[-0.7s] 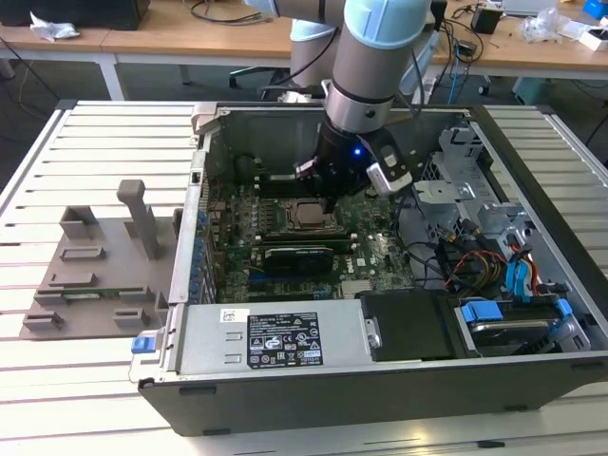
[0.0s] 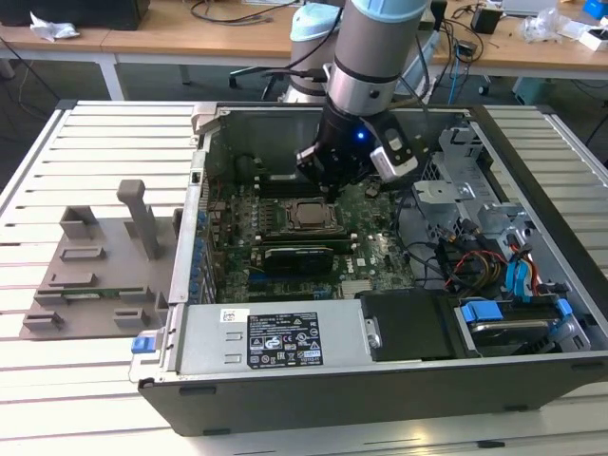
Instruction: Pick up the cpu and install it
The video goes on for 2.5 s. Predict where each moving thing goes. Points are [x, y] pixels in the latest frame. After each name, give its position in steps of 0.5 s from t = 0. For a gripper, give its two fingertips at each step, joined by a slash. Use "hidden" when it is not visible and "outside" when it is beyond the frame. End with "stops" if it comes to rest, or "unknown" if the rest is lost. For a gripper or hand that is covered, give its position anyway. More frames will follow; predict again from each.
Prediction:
gripper: [328, 203]/[328, 203] [329, 196]/[329, 196] [331, 189]/[330, 189] [332, 182]/[331, 182] [333, 175]/[333, 175] [333, 173]/[333, 173]

